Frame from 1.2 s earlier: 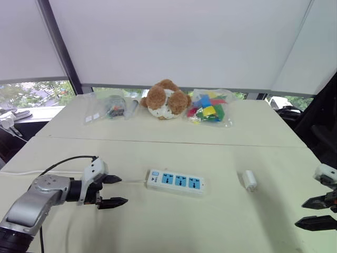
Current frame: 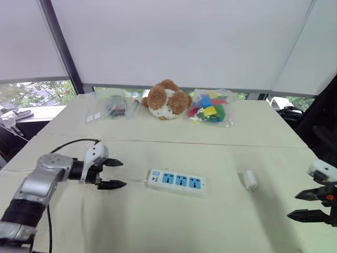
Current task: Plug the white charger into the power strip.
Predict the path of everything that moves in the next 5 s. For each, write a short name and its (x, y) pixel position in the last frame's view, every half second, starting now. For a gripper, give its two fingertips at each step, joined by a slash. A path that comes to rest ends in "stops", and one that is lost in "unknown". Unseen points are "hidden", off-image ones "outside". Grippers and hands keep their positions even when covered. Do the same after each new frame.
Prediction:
white power strip with blue sockets: (176, 183) (177, 183) (180, 183) (185, 183) (190, 183) (189, 186) (189, 187) (187, 187) (183, 184) (180, 184) (177, 187)
white charger: (252, 181) (252, 181) (252, 181) (252, 181) (252, 181) (252, 181) (254, 181) (252, 172) (232, 156) (205, 159) (195, 174)
left gripper: (127, 184)/(124, 164) (148, 187)/(149, 165) (161, 193)/(162, 171) (167, 194)/(166, 173) (174, 196)/(171, 176) (173, 199)/(170, 179) (172, 201)/(169, 181) (170, 201)/(167, 181) (166, 196)/(164, 176) (161, 193)/(161, 171) (158, 195)/(159, 172)
right gripper: (286, 216)/(294, 197) (269, 214)/(276, 194) (264, 209)/(271, 191) (267, 175)/(274, 165) (262, 161)/(269, 155) (249, 171)/(256, 165) (244, 178)/(251, 172) (243, 172)/(248, 167) (223, 156)/(228, 150) (197, 158)/(203, 151) (187, 174)/(192, 166)

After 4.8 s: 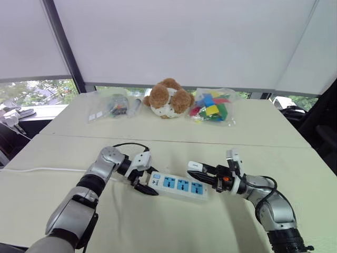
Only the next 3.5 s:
white charger: (194, 172) (195, 176) (194, 179) (194, 181) (194, 183) (193, 183) (194, 179) (194, 175)
right gripper: (187, 171)/(192, 164) (187, 176)/(192, 168) (187, 180)/(192, 172) (187, 182)/(192, 174) (186, 185)/(191, 176) (191, 189)/(196, 178) (215, 203)/(220, 187) (240, 218)/(245, 196)

